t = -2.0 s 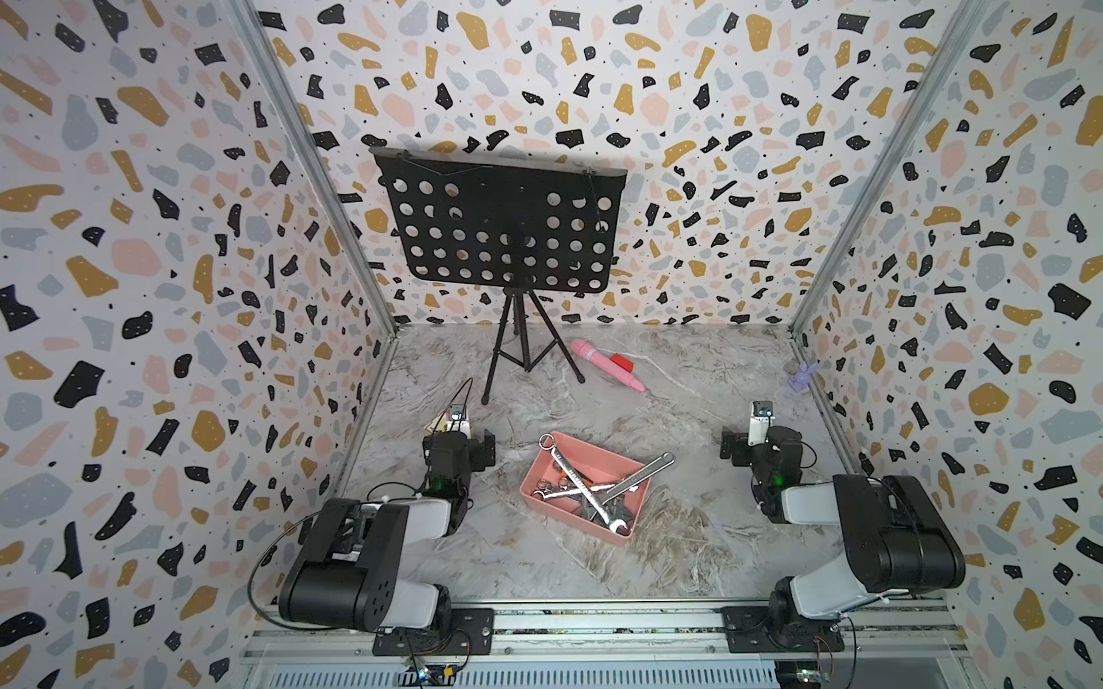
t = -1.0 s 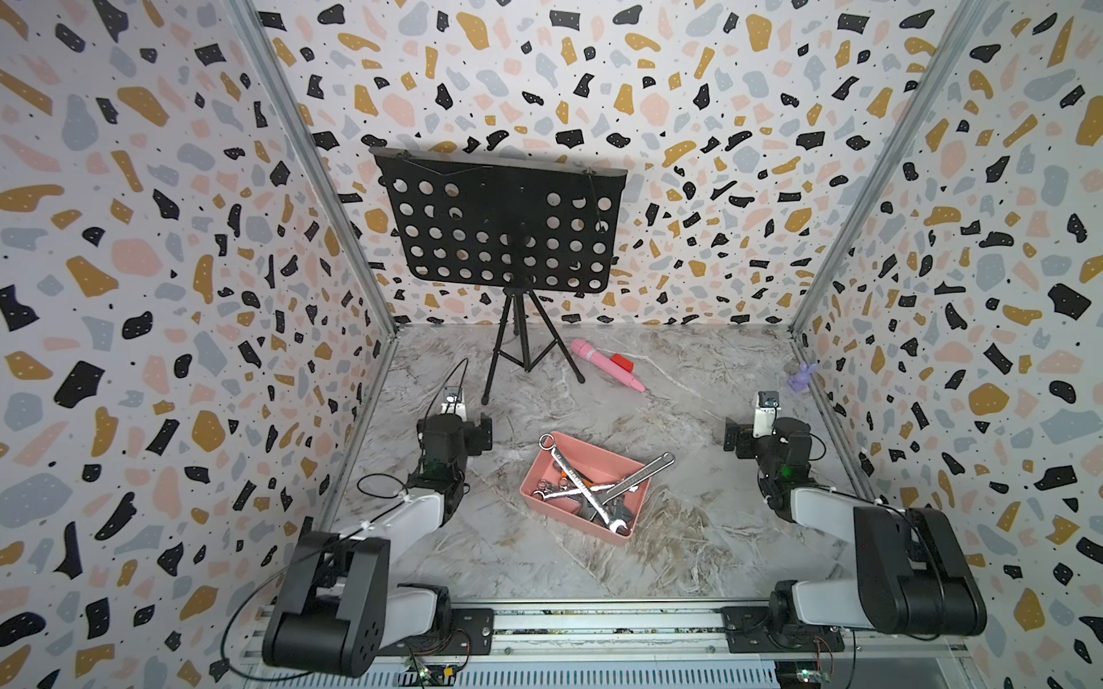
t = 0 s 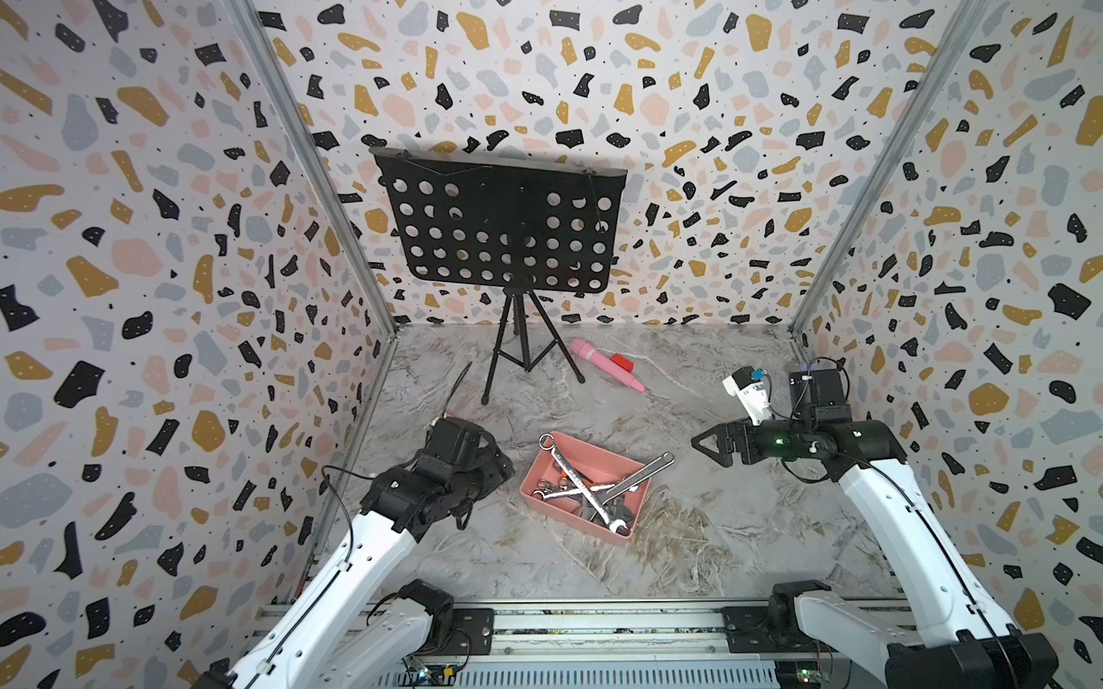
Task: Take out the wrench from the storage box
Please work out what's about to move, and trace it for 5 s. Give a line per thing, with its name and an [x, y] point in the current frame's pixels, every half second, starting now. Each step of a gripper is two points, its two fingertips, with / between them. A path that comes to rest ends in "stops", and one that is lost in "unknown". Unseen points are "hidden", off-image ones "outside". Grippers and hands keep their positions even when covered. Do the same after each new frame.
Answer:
long flat-handled steel wrench: [627, 482] [627, 482] [627, 482] [633, 488] [634, 502] [622, 519] stops
medium silver combination wrench: [584, 491] [584, 491] [584, 491] [591, 492] [601, 494] stops
left gripper: [500, 453]/[508, 474] [544, 482]/[529, 509] [569, 486]/[549, 515] [572, 487]/[557, 513] [574, 481]/[561, 500] [578, 464]/[566, 471] [578, 459]/[565, 463] [583, 454]/[570, 462] [594, 440]/[585, 462] [608, 473]/[592, 497] [613, 479]/[598, 494]
right gripper: [693, 441]/[722, 463] [679, 458]/[710, 478] [673, 460]/[704, 479] [672, 461]/[703, 480] [673, 461]/[704, 480] [675, 460]/[705, 479] [676, 460]/[705, 479] [676, 460]/[705, 479] [676, 460]/[705, 479] [677, 466]/[705, 489] [677, 468]/[705, 491]

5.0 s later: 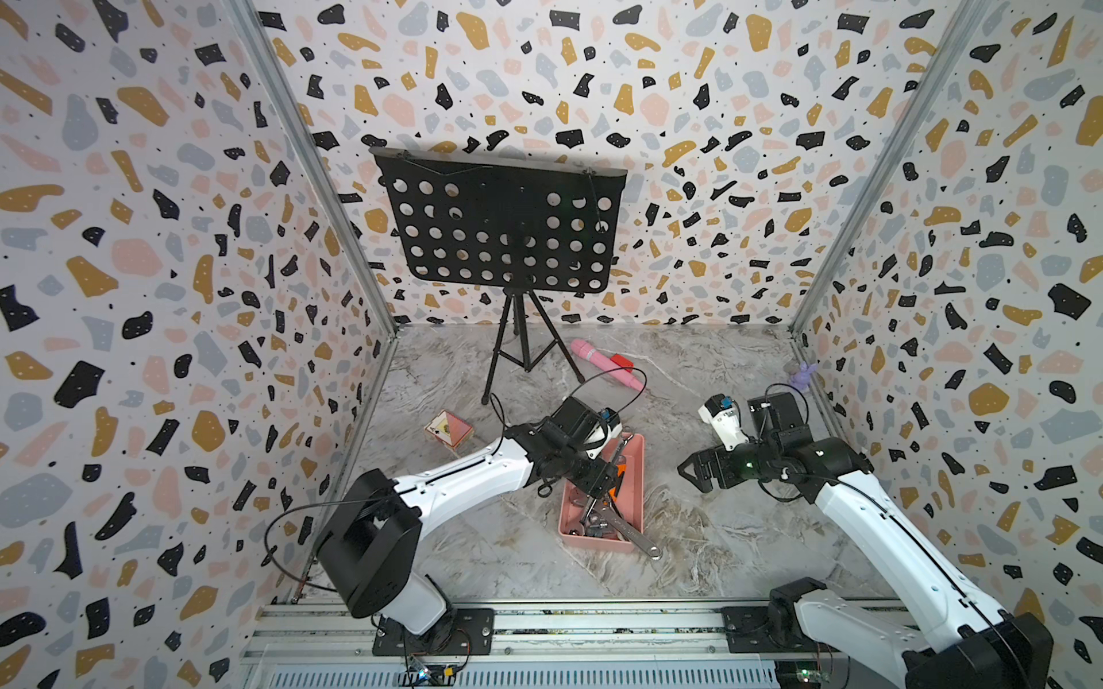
large silver combination wrench: [601, 481] [601, 481] [601, 481] [596, 475] [579, 462] [538, 483] stops
left gripper: [614, 479]/[598, 494] [610, 480]/[597, 491] [607, 481]/[596, 487] [602, 475]/[590, 481] [589, 461]/[576, 467] [550, 480]/[533, 481] [543, 491]/[527, 491] [543, 491]/[529, 491] [546, 491]/[526, 491] [550, 466]/[528, 468] [583, 477]/[563, 482]

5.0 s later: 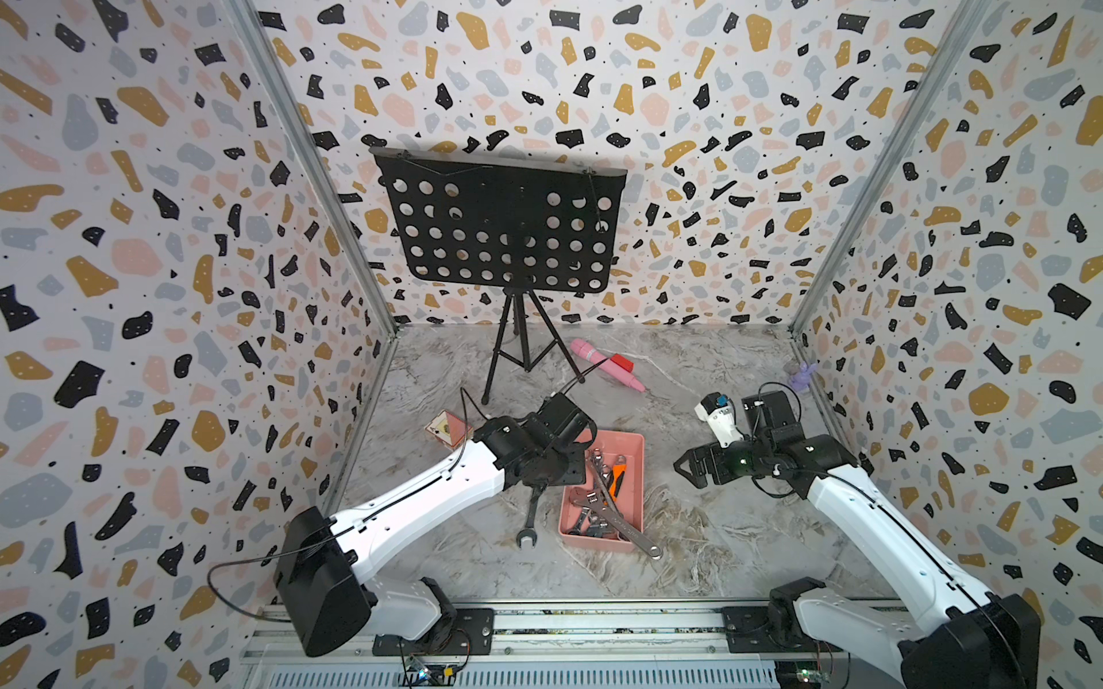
long flat-handled steel wrench: [617, 524] [617, 524] [617, 524] [617, 524] [617, 525] [618, 523] [618, 517] [615, 509] [589, 487] [530, 489] [510, 494]
left gripper: [582, 475]/[562, 481] [597, 500]/[576, 505] [609, 517]/[589, 525] [609, 516]/[594, 525] [610, 515]/[598, 523] [614, 510]/[601, 517] [616, 504]/[602, 510] [619, 495]/[603, 500] [598, 472]/[582, 474] [540, 472]/[524, 472] [520, 480]/[506, 480]

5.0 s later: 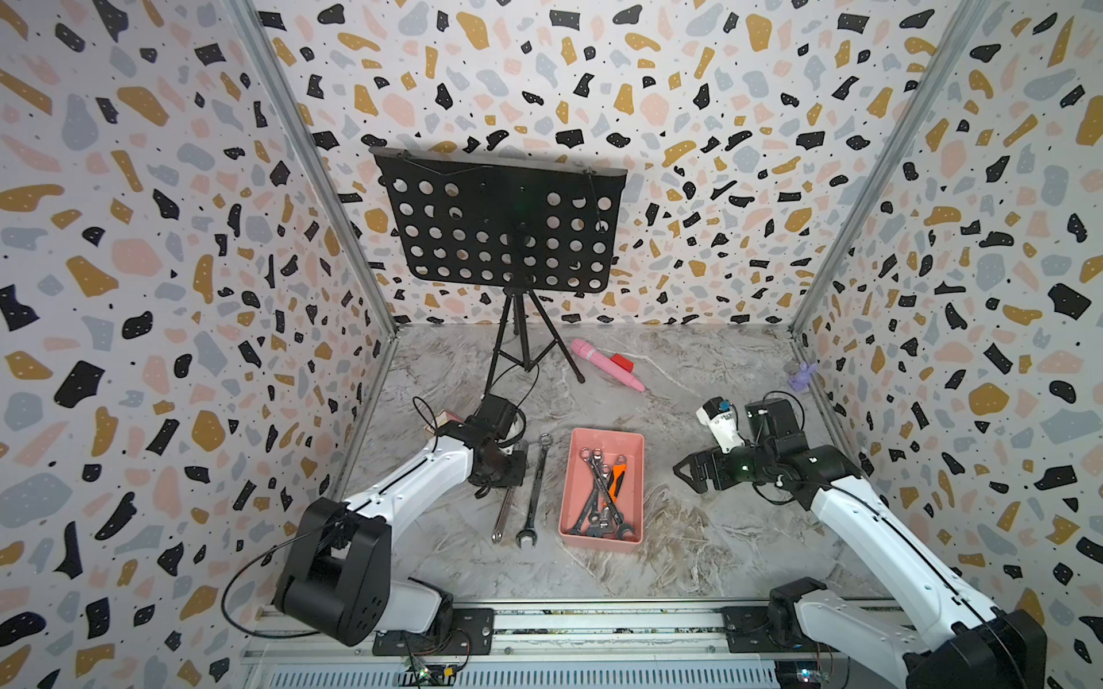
left gripper: [519, 481]/[505, 481] [520, 478]/[508, 479] [519, 470]/[504, 473] [517, 463]/[501, 469] [523, 451]/[513, 468] [573, 463]/[562, 489] [612, 496]/[579, 503] [613, 496]/[588, 506] [611, 493]/[592, 501] [610, 493]/[596, 500] [613, 484]/[599, 490]

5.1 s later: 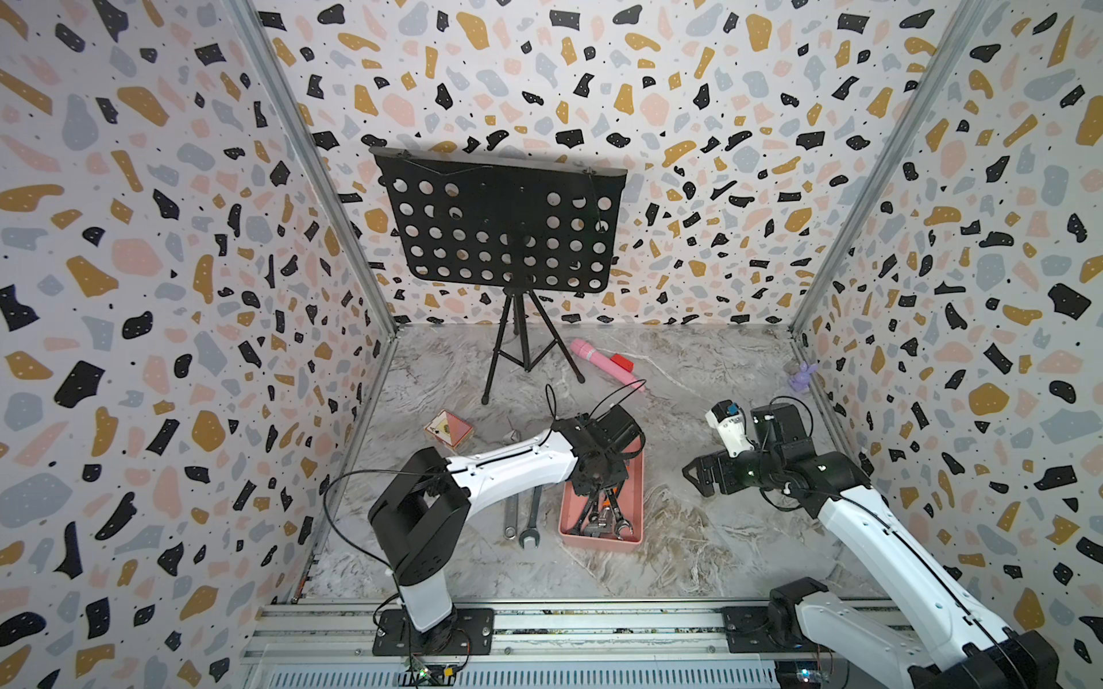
medium silver combination wrench: [608, 491] [600, 477] [529, 476] [486, 491] stops
left gripper: [614, 482]/[600, 487] [607, 467]/[593, 470] [538, 465]/[524, 467] [496, 480]/[481, 480] [495, 479]/[480, 479] [499, 477]/[477, 476] [515, 455]/[490, 463] [557, 449]/[547, 479] [582, 467]/[569, 496] [573, 460]/[560, 488] [565, 462]/[553, 489]
right gripper: [683, 472]/[707, 494] [683, 470]/[707, 494] [674, 463]/[701, 487] [674, 461]/[702, 485] [676, 460]/[703, 484] [676, 459]/[703, 484] [674, 456]/[701, 481] [666, 458]/[690, 482] [646, 462]/[664, 484] [615, 464]/[628, 482] [601, 483]/[625, 492]

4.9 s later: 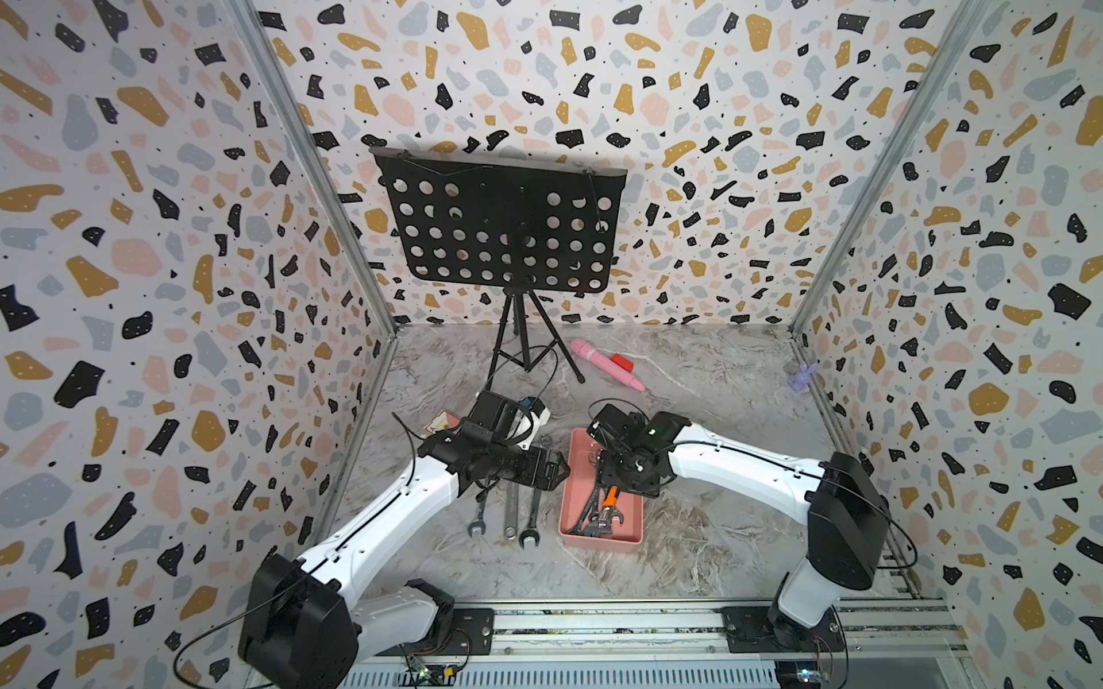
orange-handled adjustable wrench: [612, 494] [612, 494] [612, 493] [616, 485] [651, 474] [676, 483] [665, 497] stops
right gripper: [601, 481]/[626, 491] [601, 491]/[622, 496] [605, 489]/[619, 492] [610, 475]/[624, 478] [645, 460]/[659, 463] [668, 469]/[682, 470] [658, 482]/[673, 484] [655, 465]/[675, 469] [615, 462]/[636, 470] [587, 488]/[612, 496] [584, 491]/[607, 496]

